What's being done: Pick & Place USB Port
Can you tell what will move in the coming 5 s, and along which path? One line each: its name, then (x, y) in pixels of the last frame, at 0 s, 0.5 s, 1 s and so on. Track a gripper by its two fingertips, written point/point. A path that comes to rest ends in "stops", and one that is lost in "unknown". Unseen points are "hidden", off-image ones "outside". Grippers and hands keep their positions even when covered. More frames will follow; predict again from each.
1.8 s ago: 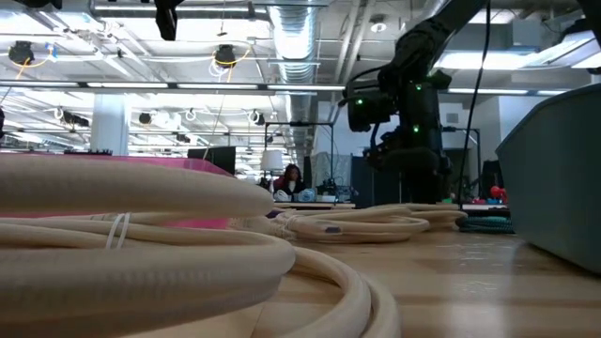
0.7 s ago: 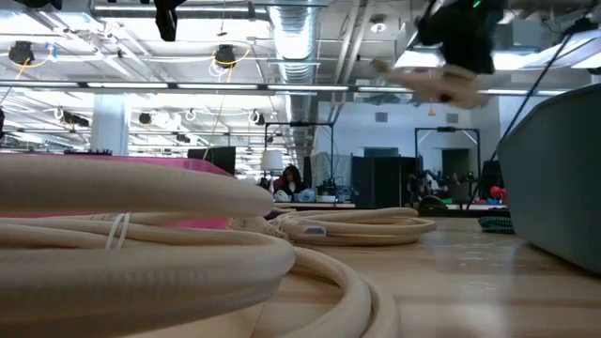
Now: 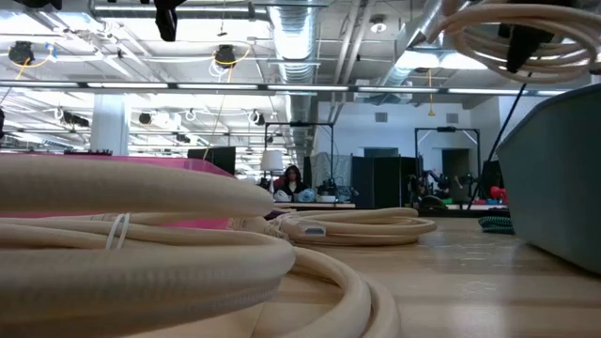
thick beige coiled cable: (522, 40) (527, 75) (532, 109) (537, 118) (542, 120) (540, 124) (529, 129) (512, 122) (499, 117) (494, 117) (489, 117)
teal plastic basket: (556, 177) (554, 177) (552, 177) (549, 177) (548, 177) (529, 176) (512, 176) (500, 168) (494, 163) stops
robot's right gripper: (512, 69)/(512, 69) (551, 95)/(551, 96) (554, 146)/(554, 146) (570, 158)/(566, 158) (576, 158)/(572, 159) (545, 186)/(545, 187) (512, 187)/(511, 188) (590, 149)/(570, 169) (572, 91)/(553, 110) (549, 103)/(539, 112) (511, 120)/(516, 123)

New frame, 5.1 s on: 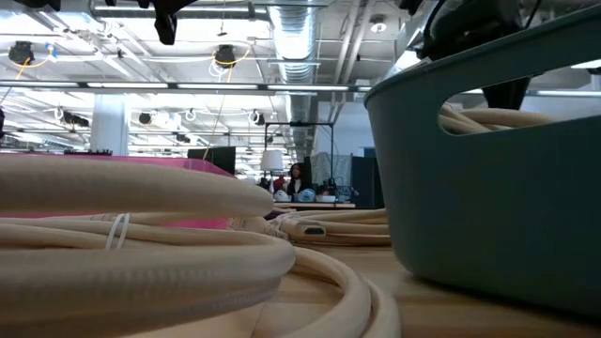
teal braided cable: hidden hidden hidden hidden hidden hidden hidden hidden hidden (406, 77) (376, 46)
robot's right gripper: (502, 121)/(509, 125) (474, 139)/(484, 140) (498, 164)/(514, 166) (506, 188)/(522, 188) (519, 213)/(535, 214) (528, 229)/(542, 230) (524, 231)/(532, 231) (536, 241)/(537, 241) (485, 184)/(485, 184) (418, 95)/(419, 96) (361, 16)/(361, 18)

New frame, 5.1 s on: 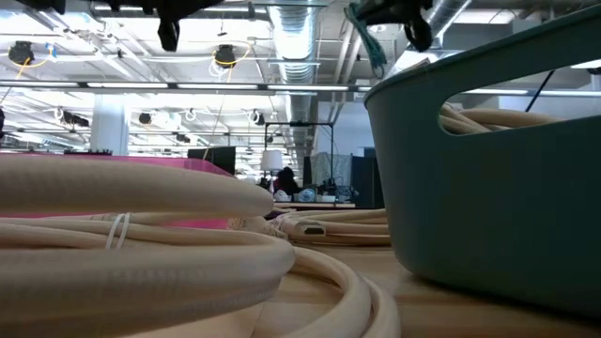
teal braided cable: (368, 38) (316, 29) (265, 20) (250, 18) (236, 16) (223, 28) (194, 60) (162, 100) (131, 142) (131, 155) hidden
robot's left gripper: outside (238, 13)/outside (247, 21)/outside (247, 17)/outside (246, 7)/(246, 3) (242, 6)/(241, 2) (206, 54)/(206, 51) (168, 103)/(170, 101) (141, 151)/(143, 149) (128, 171)/(133, 168) (135, 168)/(143, 162)
robot's right gripper: (356, 18)/(356, 19) (307, 5)/(308, 6) outside outside outside outside outside/(326, 5) (346, 6)/(350, 10) stops

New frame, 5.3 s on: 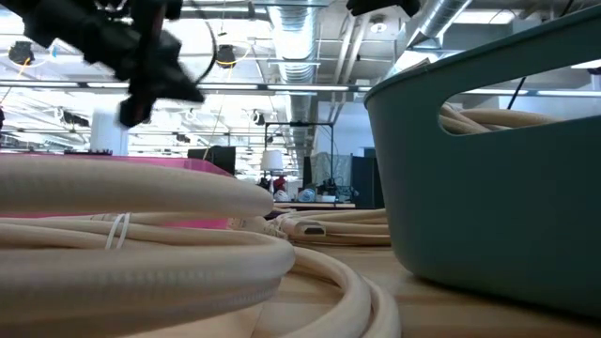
robot's left gripper: (204, 103)/(205, 98) (232, 18)/(232, 18) outside outside outside (244, 15)/(244, 15) (269, 62)/(269, 62) (276, 104)/(276, 104) (276, 125)/(278, 123) (270, 159)/(281, 151) (278, 188)/(290, 180)
robot's right gripper: (348, 8)/(351, 12) outside outside outside outside outside outside outside outside outside outside

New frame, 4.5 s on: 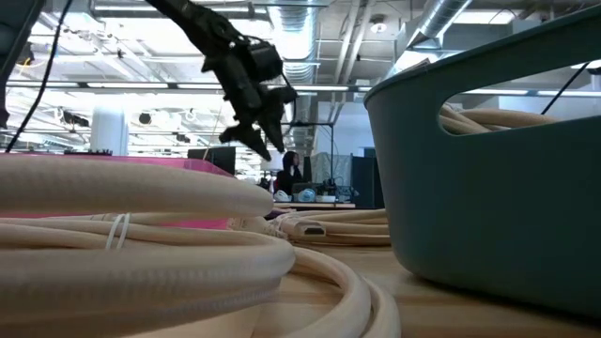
pinkish beige coiled cable: (278, 214) (278, 214) (278, 214) (277, 212) (283, 187) (291, 114) (288, 50) (295, 106) (302, 207) stops
robot's left gripper: (270, 159)/(281, 151) (278, 188)/(290, 180) (275, 208)/(288, 202) (285, 203)/(286, 202) (294, 175)/(294, 175) (291, 61)/(291, 61) outside outside outside (290, 7)/outside (271, 74)/(269, 59)
robot's right gripper: outside outside outside outside outside outside outside outside/(398, 3) (404, 17)/(410, 23) (413, 29)/(419, 34) (422, 41)/(428, 44)

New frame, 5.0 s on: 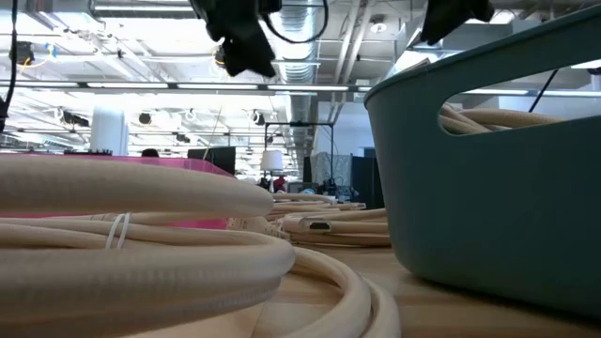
pinkish beige coiled cable: (302, 207) (302, 207) (302, 207) (302, 207) (296, 202) (285, 162) (284, 45) (311, 14) (353, 13) (395, 11) (462, 26)
robot's left gripper: (271, 74)/(269, 59) (271, 129)/(268, 116) (263, 181)/(261, 173) (261, 206)/(259, 201) (262, 219)/(261, 218) (279, 150)/(279, 149) outside outside outside outside outside
robot's right gripper: (422, 41)/(428, 44) (423, 43)/(429, 46) (423, 43)/(429, 46) (423, 43)/(429, 46) (424, 44)/(430, 46) (426, 45)/(432, 47) (440, 55)/(446, 55) (458, 54)/(465, 54) (464, 58)/(471, 57) (455, 56)/(462, 56) (447, 56)/(455, 56)

